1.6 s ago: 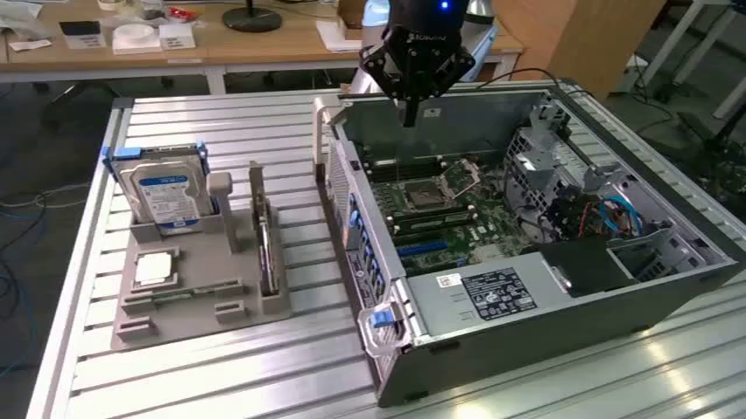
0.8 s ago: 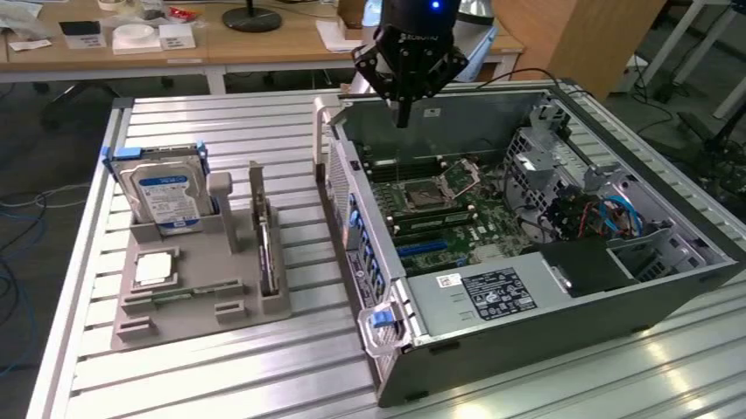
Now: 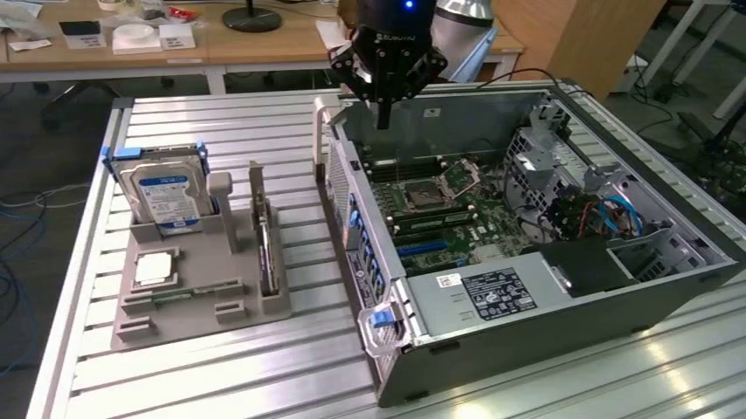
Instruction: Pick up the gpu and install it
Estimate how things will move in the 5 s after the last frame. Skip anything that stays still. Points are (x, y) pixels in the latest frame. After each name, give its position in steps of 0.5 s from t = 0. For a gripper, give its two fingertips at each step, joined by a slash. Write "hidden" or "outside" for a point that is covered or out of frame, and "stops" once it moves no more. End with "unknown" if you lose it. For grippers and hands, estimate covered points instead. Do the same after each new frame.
black two-finger gripper: (380, 128)/(386, 128) (370, 129)/(375, 129) (359, 130)/(365, 130) (349, 131)/(355, 131) (338, 132)/(344, 132) (328, 133)/(333, 133) (315, 134)/(322, 134) (302, 135)/(308, 135) (288, 136)/(295, 136) (276, 138)/(283, 138) (263, 140)/(270, 140)

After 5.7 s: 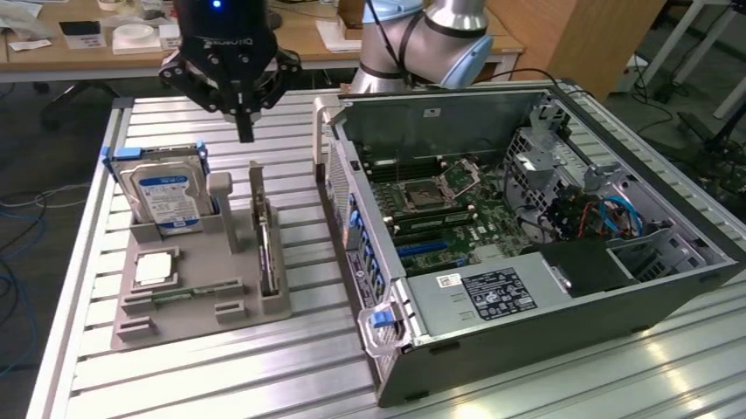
black two-finger gripper: (242, 142)/(251, 142) (235, 143)/(243, 143) (231, 143)/(239, 143) (230, 143)/(239, 143) (230, 144)/(240, 143) (220, 144)/(250, 142) (213, 145)/(257, 141) (209, 150)/(261, 145) (210, 160)/(262, 155) (211, 166)/(263, 161) (212, 171)/(264, 166)

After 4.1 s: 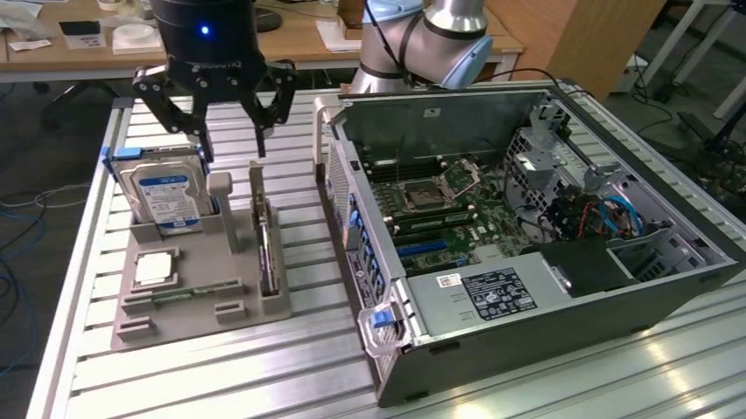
black two-finger gripper: (210, 162)/(262, 157) (211, 167)/(263, 162) (212, 171)/(264, 167) (214, 176)/(265, 172) (215, 181)/(266, 176) (217, 186)/(268, 180) (219, 191)/(269, 185) (222, 196)/(271, 190) (224, 202)/(273, 196) (226, 207)/(275, 202) (228, 213)/(276, 207)

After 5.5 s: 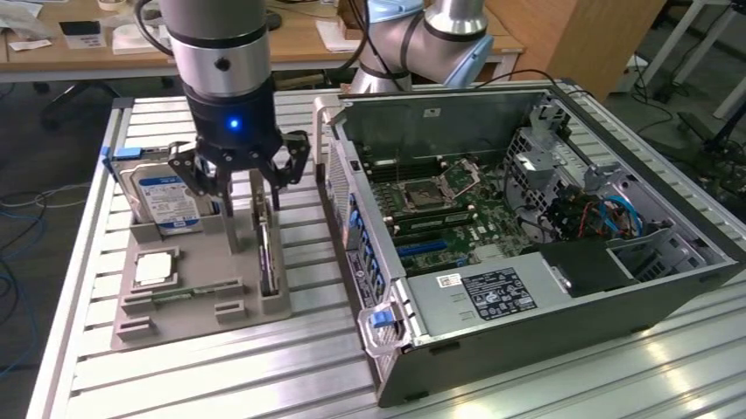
black two-finger gripper: (230, 216)/(277, 209) (231, 221)/(278, 215) (233, 227)/(280, 220) (234, 231)/(280, 224) (235, 236)/(281, 229) (236, 240)/(281, 234) (237, 245)/(282, 238) (238, 249)/(282, 242) (240, 251)/(282, 244) (241, 254)/(283, 247) (242, 257)/(284, 250)

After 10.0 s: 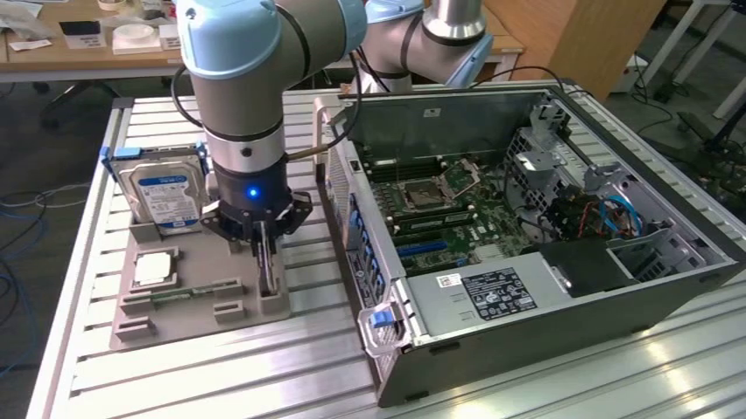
graphics card: (263, 239) (263, 238) (262, 236) (262, 234) (261, 232) (261, 231) (261, 229) (260, 227) (260, 225) stops
black two-finger gripper: (255, 256)/(273, 254) (255, 255)/(273, 252) (255, 253)/(272, 250) (254, 250)/(272, 248) (253, 248)/(272, 245) (253, 246)/(272, 244) (253, 244)/(272, 242) (252, 242)/(270, 240) (252, 240)/(270, 238) stops

